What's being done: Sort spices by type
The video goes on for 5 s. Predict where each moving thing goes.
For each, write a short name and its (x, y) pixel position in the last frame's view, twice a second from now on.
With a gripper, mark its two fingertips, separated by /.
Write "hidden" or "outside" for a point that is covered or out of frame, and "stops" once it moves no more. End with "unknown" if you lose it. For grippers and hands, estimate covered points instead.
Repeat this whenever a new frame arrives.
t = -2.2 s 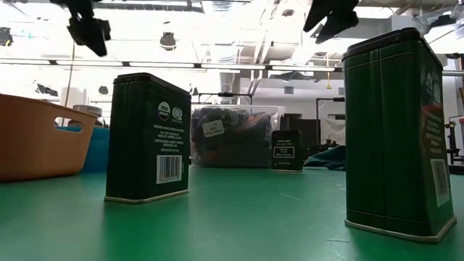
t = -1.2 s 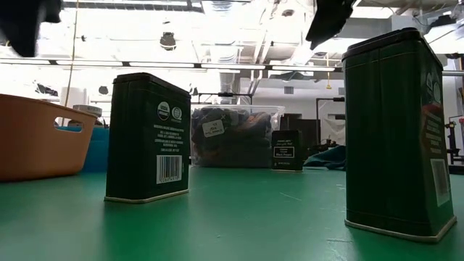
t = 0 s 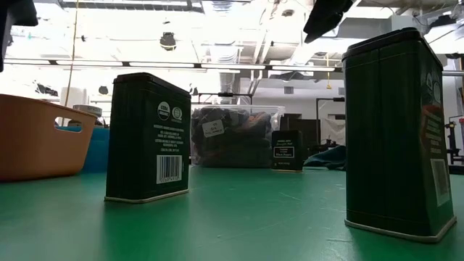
dark green spice tin: hidden hidden hidden (0, 102) (12, 50) hidden hidden hidden hidden hidden hidden
robot's left gripper: outside outside outside outside (22, 6)/outside outside outside outside (2, 87)/(25, 77) (105, 58)/(117, 36) (160, 65)/(193, 35)
robot's right gripper: (303, 34)/(304, 44) (301, 32)/(302, 43) (299, 32)/(301, 43) (293, 28)/(297, 40) (285, 22)/(292, 36) (282, 17)/(290, 33) (282, 17)/(290, 34) (285, 20)/(292, 35) (285, 21)/(292, 37) (290, 30)/(297, 43) (311, 37)/(314, 48)

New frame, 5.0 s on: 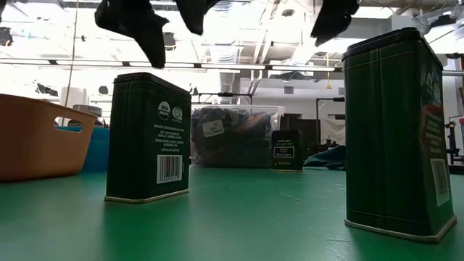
dark green spice tin: (149, 138) (149, 138) (149, 138) (149, 138) (147, 138) (138, 115) (110, 75) (57, 55) hidden hidden hidden
robot's left gripper: (160, 65)/(193, 35) (151, 81)/(195, 52) (152, 86)/(201, 57) (143, 109)/(195, 84) (132, 134)/(178, 116) (151, 126)/(169, 118) (124, 59)/(137, 54) (60, 58)/(72, 57) outside outside outside
robot's right gripper: (311, 37)/(314, 48) (314, 26)/(315, 38) (311, 18)/(311, 32) (311, 18)/(311, 32) (310, 17)/(309, 31) (309, 17)/(309, 31) (308, 16)/(309, 31) stops

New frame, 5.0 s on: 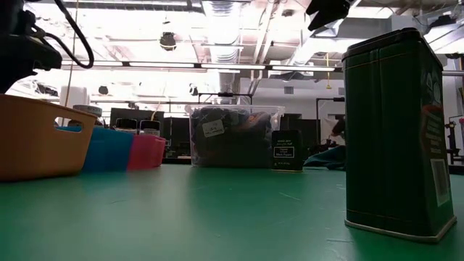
black pepper tin: (287, 151) (287, 151) (287, 151) (287, 151) (287, 151) (286, 150) (268, 114) (240, 54) (232, 35) (231, 30) (230, 30)
robot's left gripper: outside (22, 80)/(49, 74) (175, 60)/(196, 41) (189, 39)/(203, 23) (157, 34)/(167, 21) (148, 32)/(156, 22) (176, 27)/(182, 12) (200, 23)/(204, 7) (225, 21)/outside (230, 19)/outside (239, 29)/(243, 6)
robot's right gripper: (306, 15)/(307, 30) (305, 17)/(306, 32) (306, 42)/(309, 56) (296, 92)/(299, 104) (288, 137)/(294, 139) (289, 146)/(293, 146) (271, 109)/(272, 110) (252, 47)/(249, 52) (245, 21)/(244, 30) (245, 18)/(244, 27) (244, 18)/(242, 27)

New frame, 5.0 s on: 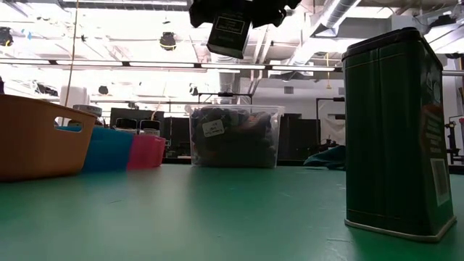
black pepper tin: (230, 30) (232, 30) (197, 40) (106, 48) (35, 64) (22, 113) hidden hidden hidden hidden hidden
robot's left gripper: (239, 29)/(243, 6) (242, 21)/(244, 10) (213, 35)/(217, 23) (117, 40)/(127, 32) (32, 53)/(46, 50) (17, 97)/(32, 98) outside/(18, 117) outside/(21, 103) (89, 57)/(98, 44) (174, 31)/outside (194, 59)/(209, 39)
robot's right gripper: (244, 18)/(242, 27) (247, 20)/(245, 29) (266, 31)/(265, 45) (290, 24)/(292, 35) (282, 20)/(283, 33) (279, 16)/(283, 32) (279, 17)/(283, 33) (279, 17)/(283, 32) (280, 16)/(283, 32) (319, 22)/(313, 44) outside

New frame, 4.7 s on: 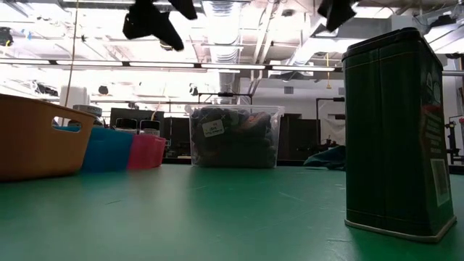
red spice jar with black lid: hidden hidden hidden hidden hidden hidden hidden hidden (310, 98) (271, 74) (234, 48)
robot's left gripper: (184, 47)/(196, 22) (195, 51)/(207, 31) (165, 20)/outside (158, 16)/outside (156, 19)/outside (154, 22)/outside (155, 22)/outside (154, 21)/outside (159, 16)/outside (191, 18)/outside (221, 26)/outside
robot's right gripper: (350, 3)/(326, 32) outside/(358, 2) outside/(349, 11) (458, 12)/(360, 57) outside/(364, 65) (445, 31)/(349, 62) (453, 54)/(361, 79) (433, 64)/(369, 83) (347, 68)/(321, 81) (260, 28)/(262, 47) (240, 10)/(248, 34)

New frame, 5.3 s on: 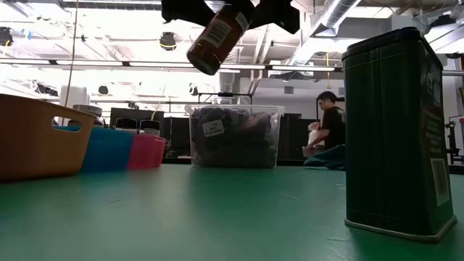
red spice jar with black lid: (221, 36) (218, 31) (221, 36) (207, 45) (163, 67) (118, 91) (107, 105) (103, 116) (100, 128) (102, 137) (102, 141)
robot's left gripper: (227, 28)/(240, 4) (229, 38)/(242, 18) (231, 35)/(239, 24) (218, 48)/(225, 40) (155, 70)/(162, 65) (114, 91)/(124, 87) (100, 111)/(112, 109) (96, 122)/(108, 120) (92, 126)/(110, 123) (98, 117)/(115, 115) (128, 83)/(140, 80)
robot's right gripper: (232, 0)/(240, 27) outside/(238, 18) outside/(242, 22) outside/(247, 18) outside/(290, 3) outside/(279, 3) outside outside outside outside outside/(297, 2)

